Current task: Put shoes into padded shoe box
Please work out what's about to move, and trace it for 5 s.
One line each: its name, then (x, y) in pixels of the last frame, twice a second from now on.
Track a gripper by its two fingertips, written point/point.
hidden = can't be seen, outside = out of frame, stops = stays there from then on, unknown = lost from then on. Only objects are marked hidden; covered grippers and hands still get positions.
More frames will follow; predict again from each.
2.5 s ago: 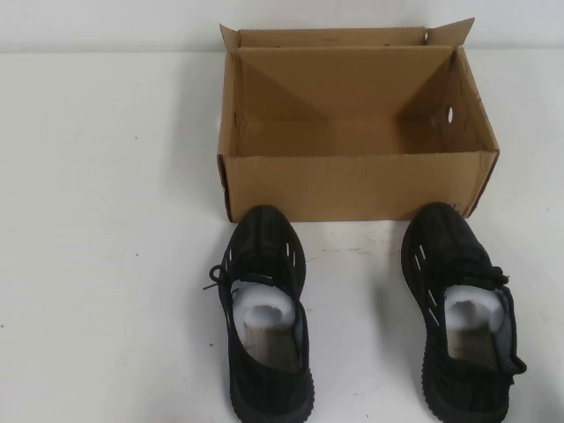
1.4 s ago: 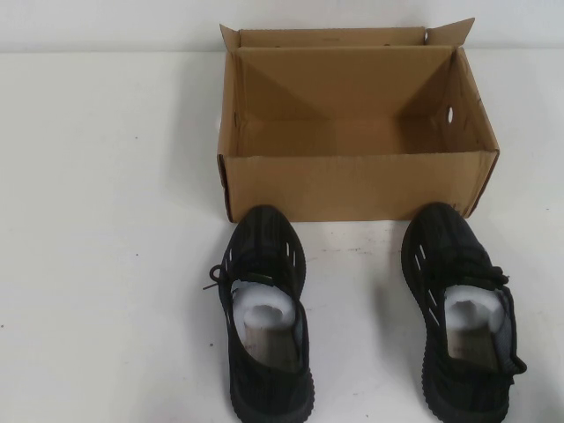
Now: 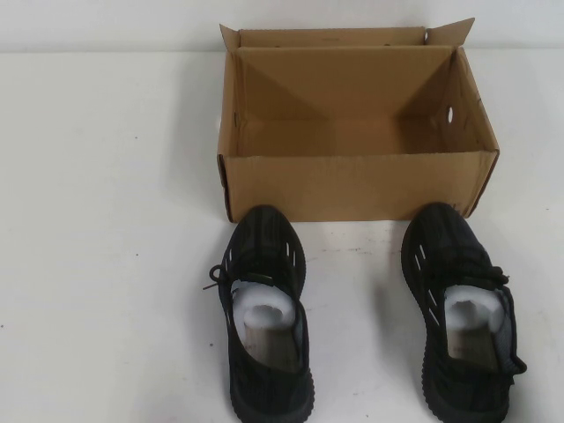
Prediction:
black knit shoe: (461, 315) (461, 315) (461, 315) (461, 315) (461, 315) (461, 315) (467, 319) (436, 303) (411, 242) (405, 161) (397, 95)
robot's right gripper: outside outside outside (484, 282)/(487, 276) (477, 267)/(480, 226) (463, 277)/(463, 246) (481, 271)/(481, 271) (469, 213)/(469, 213) (475, 122)/(475, 122) (484, 35)/(484, 35) outside

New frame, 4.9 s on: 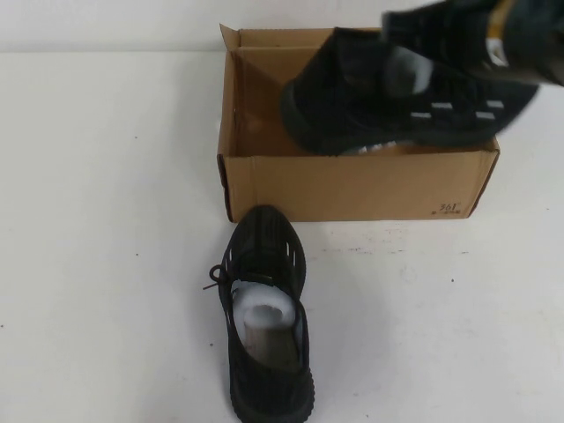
black knit shoe: (401, 96) (381, 89) (360, 82) (356, 90) (357, 102) (356, 109) (354, 114) (351, 117) (348, 120) (346, 122) (344, 125)
robot's right gripper: outside outside outside outside (366, 1)/(366, 1) (365, 11)/(365, 11) (361, 12)/(361, 12) (353, 8)/(353, 8) (346, 6)/(346, 6) (339, 26)/(339, 26) (342, 27)/(342, 27)

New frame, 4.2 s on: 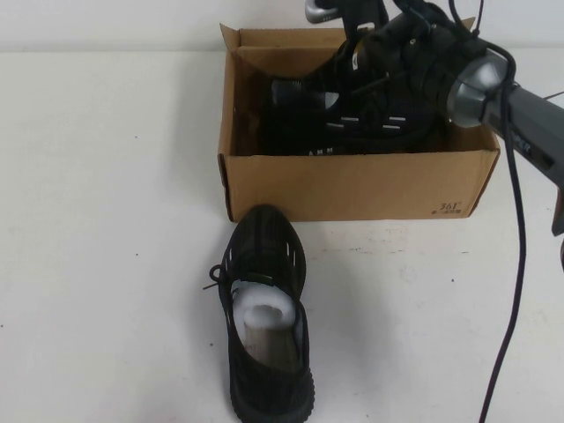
robot's right gripper: (341, 17)/(341, 17) (341, 28)/(341, 28) (342, 35)/(342, 35) (339, 33)/(344, 33) (329, 25)/(359, 25) outside (459, 14)/(459, 14) outside outside outside outside

